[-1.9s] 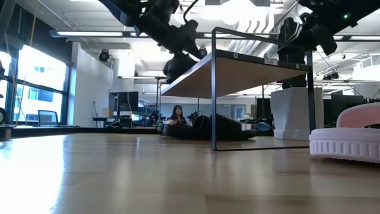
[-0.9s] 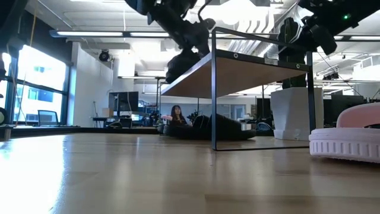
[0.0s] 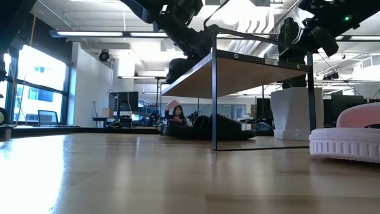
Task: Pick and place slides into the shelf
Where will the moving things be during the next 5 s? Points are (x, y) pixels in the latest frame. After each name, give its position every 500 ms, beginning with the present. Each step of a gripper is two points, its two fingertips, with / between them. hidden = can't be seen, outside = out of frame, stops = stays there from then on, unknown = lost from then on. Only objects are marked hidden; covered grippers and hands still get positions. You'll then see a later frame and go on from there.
robot's left gripper: (212, 65)/(211, 66) (211, 62)/(211, 63) (207, 53)/(207, 53) (207, 56)/(207, 56) (211, 62)/(211, 62) (210, 63)/(210, 63) (208, 62)/(205, 67) (204, 58)/(201, 62) (190, 55)/(187, 58) (179, 27)/(178, 28) outside
robot's right gripper: (280, 58)/(280, 58) (280, 59)/(280, 59) (281, 60)/(281, 60) (281, 60)/(281, 60) (281, 60)/(281, 60) (281, 60)/(281, 60) (281, 60)/(281, 60) (281, 60)/(281, 60) (281, 60)/(281, 60) (284, 46)/(284, 46) (340, 38)/(340, 38)

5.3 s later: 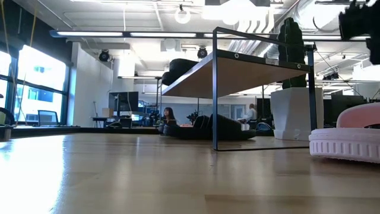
pink slide sandal: (354, 134) (354, 134) (354, 134) (354, 134) (352, 135) (350, 135) (348, 136) (343, 107) (337, 76) (334, 55) hidden
robot's left gripper: outside outside outside (126, 1)/outside (126, 1)/(126, 0) (126, 2)/(126, 1) (126, 2)/(126, 1) (128, 5)/(127, 4) (130, 7)/(129, 6) (130, 7)/(129, 6) (133, 3)/(133, 2)
robot's right gripper: (375, 60)/(375, 60) outside outside outside outside outside outside outside (358, 45)/(358, 45) outside outside

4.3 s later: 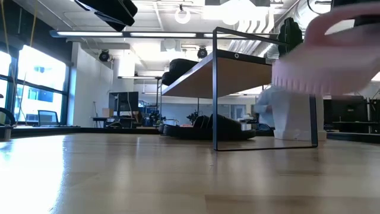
pink slide sandal: (334, 55) hidden hidden hidden hidden (203, 1) hidden (210, 2) (202, 3) stops
robot's left gripper: (130, 7)/(129, 6) (129, 4)/(128, 3) outside outside outside outside outside outside outside outside outside
robot's right gripper: (367, 10)/(367, 10) outside outside outside outside outside outside outside outside outside outside

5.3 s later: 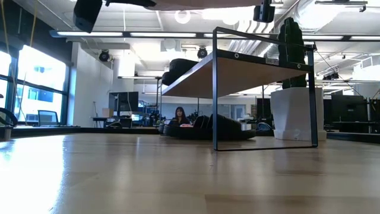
pink slide sandal: (201, 3) (199, 7) hidden hidden hidden (105, 73) (137, 100) (172, 111) (200, 117) (219, 125) (225, 127)
robot's left gripper: outside outside outside outside outside (45, 29)/(41, 30) (82, 67)/(79, 69) (119, 79)/(117, 81) (151, 93)/(149, 95) (173, 106)/(171, 108) (179, 115)/(178, 117)

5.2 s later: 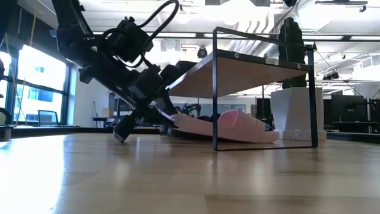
robot's left gripper: (179, 115)/(176, 119) (178, 115)/(170, 126) (173, 123)/(162, 134) (167, 118)/(156, 128) (158, 112)/(148, 121) (141, 126)/(140, 128) (156, 121)/(156, 121) (168, 125)/(168, 125) (165, 129)/(165, 129) (169, 108)/(169, 108) (154, 65)/(154, 65)
robot's right gripper: outside outside outside outside outside outside outside outside outside outside outside/(344, 2)

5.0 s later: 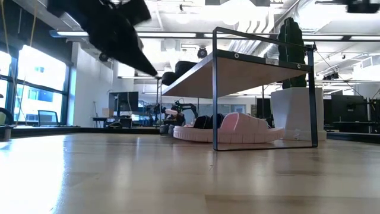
robot's left gripper: (154, 65)/(154, 65) (124, 18)/(124, 18) outside outside outside stops
robot's right gripper: outside/(344, 2) outside outside outside outside outside outside outside outside outside outside

